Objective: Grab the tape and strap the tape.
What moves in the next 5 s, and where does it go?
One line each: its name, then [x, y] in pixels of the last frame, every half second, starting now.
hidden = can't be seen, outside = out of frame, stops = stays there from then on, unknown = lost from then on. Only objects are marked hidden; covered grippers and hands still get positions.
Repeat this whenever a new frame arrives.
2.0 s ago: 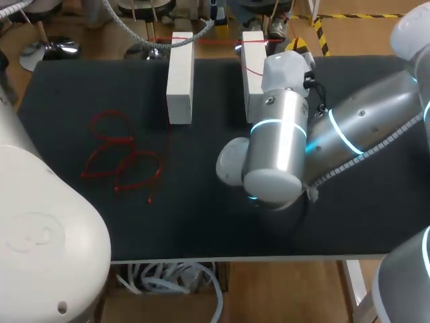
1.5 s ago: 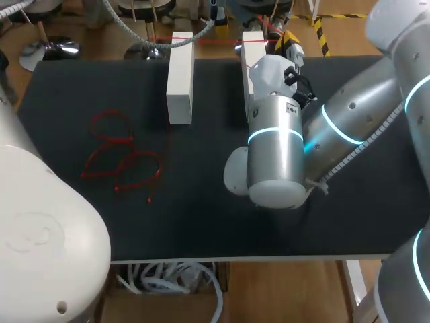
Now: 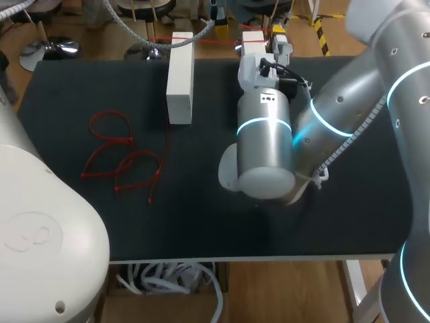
robot's right gripper: [276, 31] [274, 29] [274, 27] [268, 29] [264, 30] [261, 31] [256, 32] [259, 33] [261, 33] stops

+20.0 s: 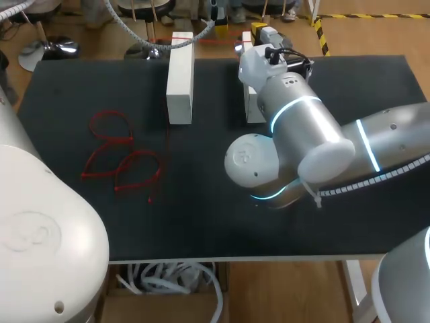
robot's right gripper: [255, 28] [257, 27] [257, 22] [254, 22] [254, 29] [255, 29] [254, 31] [254, 33] [252, 32] [248, 32] [243, 31]

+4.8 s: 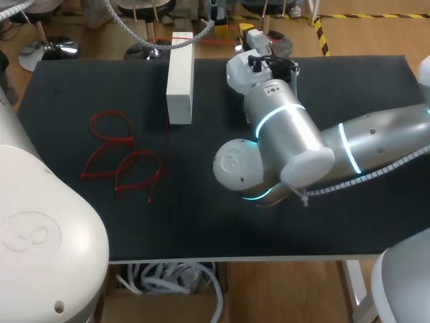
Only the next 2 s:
robot's left gripper: [223, 31] [223, 31] [224, 31] [224, 31] [213, 39]
robot's right gripper: [243, 29] [243, 32] [245, 26] [265, 32] [283, 32]

